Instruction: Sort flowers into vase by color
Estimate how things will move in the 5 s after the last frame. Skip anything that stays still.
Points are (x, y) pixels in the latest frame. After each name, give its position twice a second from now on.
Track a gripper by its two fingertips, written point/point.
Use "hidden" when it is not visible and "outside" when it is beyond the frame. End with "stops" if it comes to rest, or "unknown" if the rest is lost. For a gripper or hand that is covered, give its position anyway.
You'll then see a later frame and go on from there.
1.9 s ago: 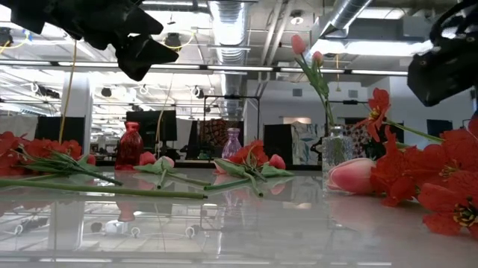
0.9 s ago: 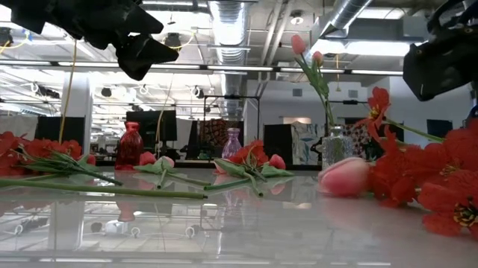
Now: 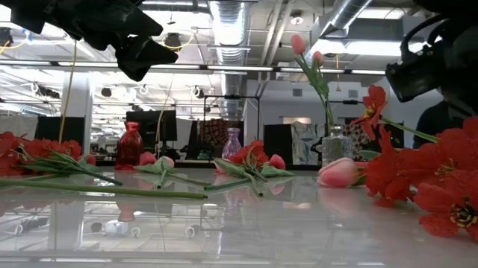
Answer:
pink tulip: (358, 173) (360, 172) (359, 153) (352, 104) (345, 56) (339, 31) (334, 40) (330, 49) (325, 67) (320, 84) (318, 93)
robot's left gripper: (175, 58)/(161, 34) (175, 58)/(161, 34) (175, 58)/(161, 33) (175, 57)/(161, 33) (176, 56)/(162, 32) (183, 58)/(175, 38) (198, 48)/(195, 31) (203, 56)/(201, 40) stops
robot's right gripper: outside outside outside outside outside (332, 21)/(333, 21) (331, 50)/(331, 50) (330, 65)/(331, 66) (333, 74)/(334, 75) (323, 93)/(325, 93) (320, 103)/(321, 104)

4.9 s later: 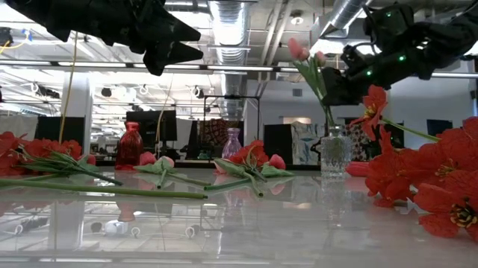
pink tulip: (164, 169) (164, 169) (164, 169) (164, 169) (164, 169) (164, 169) (164, 169) (165, 169) (193, 162) (206, 110) (205, 46)
robot's left gripper: (203, 55)/(200, 39) (202, 55)/(199, 38) (202, 56)/(199, 38) (165, 88)/(172, 73) (150, 101)/(161, 88) (151, 160)/(164, 153) (160, 175)/(175, 170) (157, 179)/(170, 176) (158, 184)/(159, 184) (208, 101)/(208, 101) (211, 24)/(211, 24)
robot's right gripper: (320, 104)/(321, 104) (323, 99)/(327, 100) (335, 91)/(341, 92) (332, 72)/(335, 79) (333, 85)/(335, 93) (336, 105)/(336, 112) (339, 107)/(339, 114) (356, 108)/(353, 115) stops

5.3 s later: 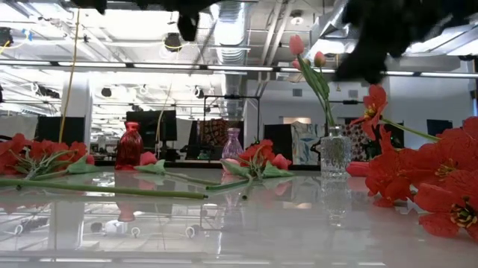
pink tulip: (207, 36) (249, 31) (272, 36) (277, 38) (295, 37) (312, 35) (328, 35) (336, 43) (335, 48) (332, 57) (333, 79)
robot's left gripper: outside outside outside outside outside (293, 8)/(293, 3) (262, 60)/(266, 45) (257, 65)/(262, 52) (256, 68)/(261, 55) stops
robot's right gripper: (335, 72)/(333, 83) outside outside outside outside outside (327, 12)/(328, 13) (333, 38)/(333, 38) (333, 51)/(334, 51) (331, 70)/(332, 70) (332, 88)/(333, 88)

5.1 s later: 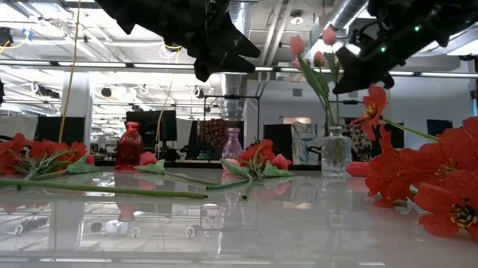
robot's left gripper: (255, 69)/(259, 57) (255, 69)/(259, 57) (254, 71)/(258, 59) (240, 91)/(243, 80) (173, 133)/(165, 127) (195, 116)/(200, 103) (218, 116)/(232, 99) (237, 163)/(255, 148) (238, 179)/(257, 167) (241, 186)/(256, 177) (240, 187)/(244, 185)
robot's right gripper: (333, 93)/(334, 93) (333, 98)/(335, 99) (332, 100)/(341, 103) (341, 85)/(350, 94) (350, 76)/(352, 93) (338, 75)/(337, 94) (335, 90)/(334, 108) (337, 85)/(334, 103) stops

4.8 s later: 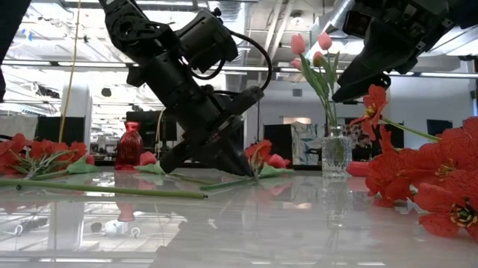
pink tulip: (243, 173) (246, 154) (235, 85) (230, 35) (233, 22) (237, 21) (241, 21) (242, 22) (243, 22) hidden (327, 30)
robot's left gripper: (240, 187)/(245, 184) (245, 172)/(245, 172) (250, 77)/(250, 77) outside outside outside outside outside outside outside outside
robot's right gripper: (337, 85)/(333, 101) (339, 84)/(335, 102) (338, 81)/(334, 100) (306, 8)/(298, 35) outside/(285, 8) outside/(272, 6) outside outside outside outside outside

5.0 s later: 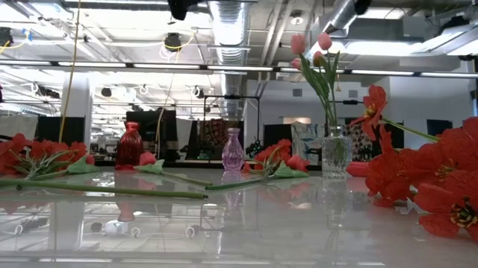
pink tulip: (327, 30) (331, 34) (335, 41) (339, 50) (339, 56) (337, 56) (338, 58) (337, 62) (335, 75) (335, 86) (338, 91)
robot's left gripper: outside (222, 26)/(223, 5) (222, 33)/(224, 14) (222, 33)/(224, 14) (222, 32)/(223, 13) (222, 32)/(223, 13) (222, 32)/(223, 13) (222, 32)/(223, 13) (222, 33)/(223, 13) (221, 27)/(222, 6) (222, 25)/(223, 4)
robot's right gripper: outside (329, 15)/(329, 15) (331, 34)/(332, 35) (334, 58)/(335, 58) (336, 68)/(337, 69) (333, 65)/(334, 66) (334, 68)/(335, 68) (333, 68)/(334, 68) (331, 84)/(332, 84) (332, 100)/(333, 100) (335, 108)/(337, 108)

